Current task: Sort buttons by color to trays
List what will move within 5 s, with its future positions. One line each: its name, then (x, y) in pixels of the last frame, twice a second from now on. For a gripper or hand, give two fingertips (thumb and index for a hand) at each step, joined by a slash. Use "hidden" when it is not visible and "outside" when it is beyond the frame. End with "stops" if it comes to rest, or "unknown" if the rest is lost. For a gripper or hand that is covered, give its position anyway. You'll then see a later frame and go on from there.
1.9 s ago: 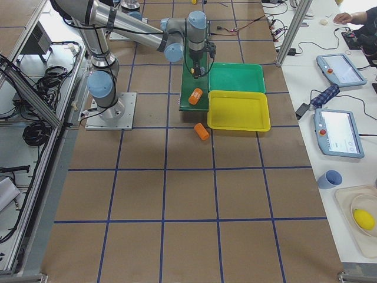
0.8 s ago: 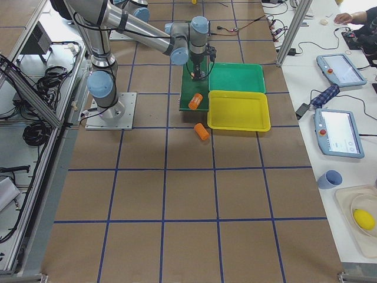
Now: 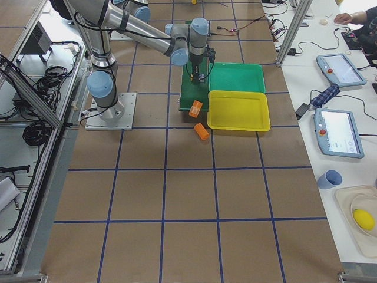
orange cylinder: (196, 108) (185, 124) (180, 129) stops
yellow push button: (197, 78) (202, 74) (210, 79) (221, 89) (220, 99) (220, 109) (219, 117) stops
human hand: (341, 23)/(335, 22) (341, 23)/(335, 22) (340, 23)/(335, 22) (340, 23)/(335, 22) (340, 23)/(335, 22) (340, 23)/(335, 22) (340, 23)/(335, 22) (340, 23)/(335, 22) (340, 23)/(334, 22) (342, 23)/(336, 22) (348, 23)/(343, 21)
robot's left gripper: outside/(198, 2) (191, 1)/(196, 4) outside outside (204, 4)/(205, 5) (203, 13)/(203, 15) (197, 21)/(197, 24) (196, 26)/(196, 28) (198, 19)/(199, 24) outside/(202, 5) outside
robot's right gripper: (194, 75)/(194, 80) (198, 73)/(198, 77) (211, 74)/(211, 78) (218, 87)/(220, 91) (219, 97)/(221, 102) (215, 91)/(220, 103) (211, 90)/(217, 103) (211, 89)/(216, 102) (208, 86)/(213, 99) (198, 74)/(200, 86) (193, 67)/(193, 78)

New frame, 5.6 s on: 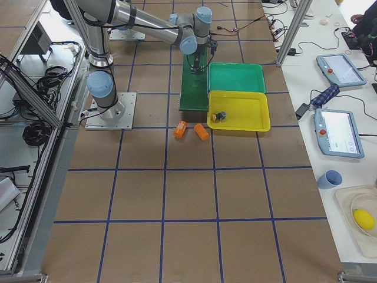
green push button: (197, 70) (207, 70) (217, 70) (227, 70) (224, 83) stops
green push button: hidden hidden hidden (197, 55) (197, 56) hidden hidden hidden hidden hidden (198, 67)
human hand: (355, 22)/(352, 21) (356, 25)/(353, 24) (358, 28)/(354, 28) (359, 31)/(356, 31) (354, 34)/(350, 33) (355, 35)/(351, 34) stops
robot's left gripper: outside outside outside outside outside outside outside outside/(196, 1) outside/(197, 2) outside/(196, 1) outside/(193, 1)
robot's right gripper: (196, 62)/(195, 72) (193, 66)/(192, 74) (203, 68)/(203, 72) (223, 68)/(223, 73) (221, 66)/(221, 73) (205, 64)/(206, 72) (192, 75)/(194, 82) (191, 75)/(192, 83) (192, 65)/(191, 74) (193, 61)/(193, 69) (195, 62)/(194, 70)

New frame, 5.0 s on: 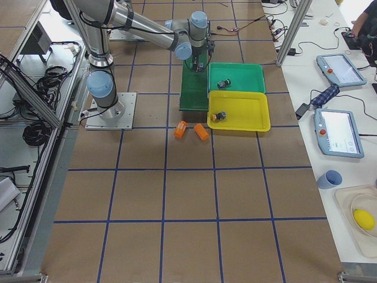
green push button: (198, 67) (198, 70) (205, 72) (212, 73) (218, 75) (218, 75) (218, 75) (218, 75) (218, 75) (218, 75) hidden
yellow push button: hidden hidden hidden hidden (196, 54) hidden hidden hidden (196, 60) (196, 63) (205, 72)
robot's right gripper: (195, 63)/(194, 71) (197, 69)/(196, 74) (210, 67)/(211, 71) (223, 66)/(223, 71) (215, 68)/(216, 77) (196, 76)/(196, 84) (192, 68)/(191, 78) (191, 58)/(190, 67) (192, 57)/(191, 67) (194, 59)/(193, 68) (201, 65)/(201, 69)

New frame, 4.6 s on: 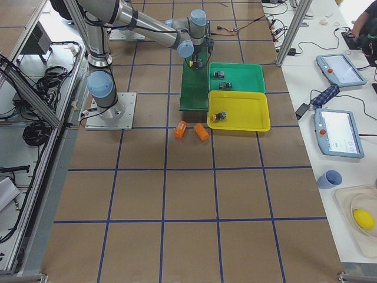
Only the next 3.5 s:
yellow push button: (196, 64) (208, 75) (220, 86) (224, 93) (221, 98) (220, 101) stops
robot's right gripper: (195, 62)/(194, 68) (207, 67)/(206, 71) (221, 84)/(222, 89) (223, 86)/(225, 95) (213, 58)/(217, 70) (198, 35)/(203, 46) (197, 33)/(202, 44) (197, 32)/(202, 43)

